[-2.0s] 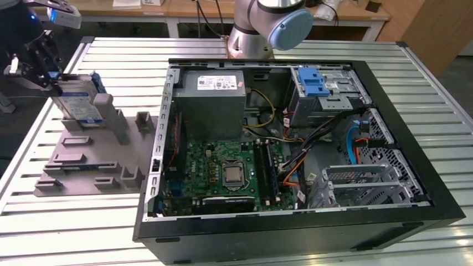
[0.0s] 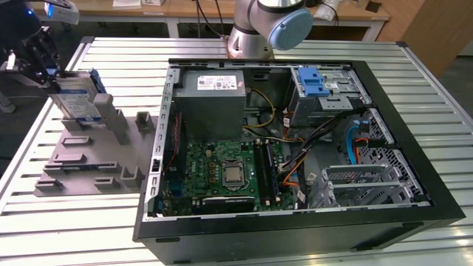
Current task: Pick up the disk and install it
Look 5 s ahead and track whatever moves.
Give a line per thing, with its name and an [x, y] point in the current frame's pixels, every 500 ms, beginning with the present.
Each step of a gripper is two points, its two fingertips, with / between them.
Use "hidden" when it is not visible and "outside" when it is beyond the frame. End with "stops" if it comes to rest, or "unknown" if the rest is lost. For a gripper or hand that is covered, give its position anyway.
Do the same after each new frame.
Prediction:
hard disk in blue caddy: [79, 98] [78, 97] [78, 96] [77, 95] [76, 94] [76, 93] [75, 93] stops
black two-finger gripper: [55, 90]/[58, 79] [54, 89]/[57, 78] [53, 87]/[56, 76] [52, 86]/[55, 75] [51, 85]/[54, 74] [51, 84]/[54, 73] [50, 83]/[53, 72] stops

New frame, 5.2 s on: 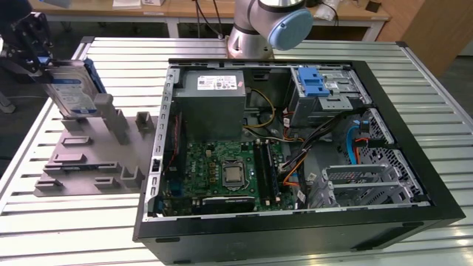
hard disk in blue caddy: [74, 89] [73, 87] [72, 85] [70, 83] [69, 80] [68, 79] [68, 77] [67, 76] [66, 74] [65, 71] [64, 69]
black two-finger gripper: [48, 80]/[51, 69] [46, 77]/[49, 66] [44, 75]/[47, 64] [42, 72]/[45, 61] [40, 69]/[43, 58] [39, 68]/[42, 57] [38, 66]/[41, 55] [37, 65]/[40, 54] [35, 62]/[38, 51] [33, 59]/[36, 48] [31, 57]/[34, 46]

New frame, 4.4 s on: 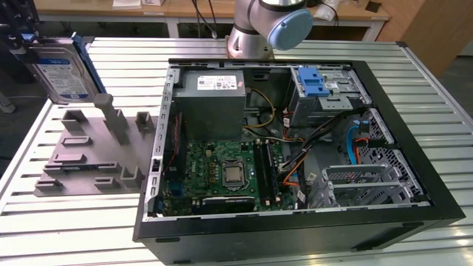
hard disk in blue caddy: [65, 72] [64, 69] [63, 67] [62, 65] [61, 63] [60, 60] [58, 58] [57, 55] [55, 51] [54, 47] [51, 43]
black two-finger gripper: [33, 60]/[36, 49] [32, 57]/[35, 46] [30, 55]/[33, 44] [28, 53]/[32, 42] [26, 50]/[30, 39] [24, 47]/[28, 36] [23, 44]/[26, 33] [20, 41]/[24, 29] [17, 37]/[21, 25] [15, 33]/[18, 21] [11, 28]/[15, 17]

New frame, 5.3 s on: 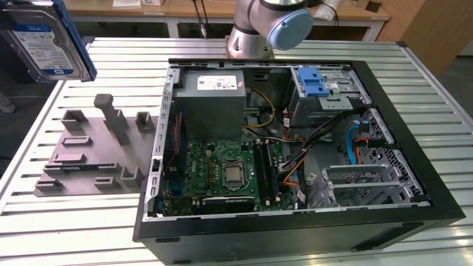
hard disk in blue caddy: [50, 41] [48, 36] [45, 33] [44, 30] [43, 28] [43, 28] [41, 28] [37, 27] [33, 26] [30, 27] [30, 29]
black two-finger gripper: [9, 25]/[13, 14] [6, 21]/[10, 9] [3, 16]/[7, 5] [1, 12]/[4, 2] [0, 10]/[3, 0] [0, 10]/[3, 0] outside outside outside outside outside

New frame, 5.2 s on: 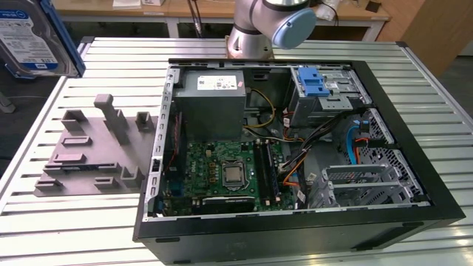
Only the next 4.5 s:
hard disk in blue caddy: [30, 30] [36, 30] [40, 30] [42, 31] [43, 31] [46, 32] [49, 33] stops

